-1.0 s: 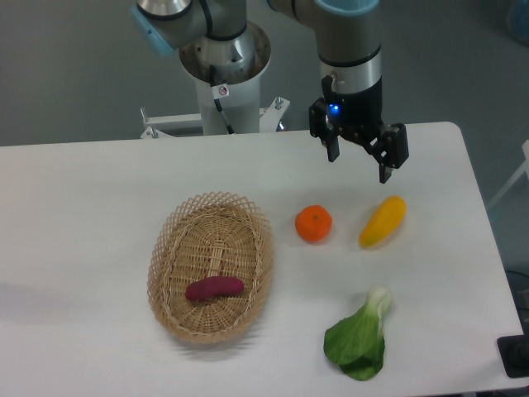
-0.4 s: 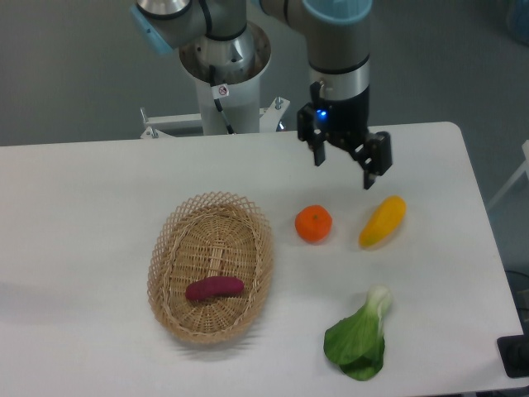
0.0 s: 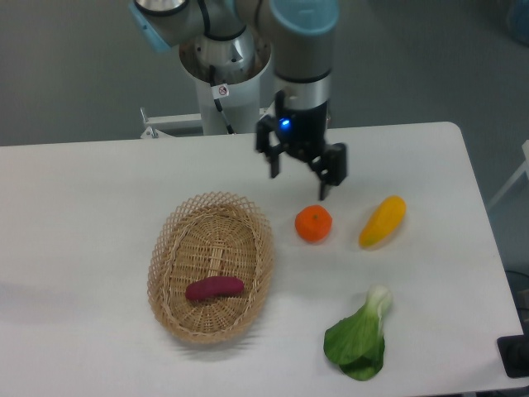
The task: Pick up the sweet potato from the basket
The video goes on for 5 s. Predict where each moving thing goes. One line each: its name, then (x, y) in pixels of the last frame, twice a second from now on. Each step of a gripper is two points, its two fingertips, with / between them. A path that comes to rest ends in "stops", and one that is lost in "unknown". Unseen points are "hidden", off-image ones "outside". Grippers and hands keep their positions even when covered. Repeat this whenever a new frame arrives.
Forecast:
purple sweet potato: (214, 288) (214, 288) (214, 288) (214, 288) (214, 288) (214, 288) (226, 283) (270, 271) (340, 239) (386, 217) (396, 212)
gripper: (324, 193)/(279, 173) (273, 236)/(230, 215) (245, 272)/(214, 241) (224, 297)/(199, 263) (220, 304)/(197, 270) (215, 298)/(204, 281) (215, 294)/(205, 279) (266, 279)/(252, 265) (348, 245)/(329, 232) (399, 221)/(379, 209) (403, 218)/(384, 206)

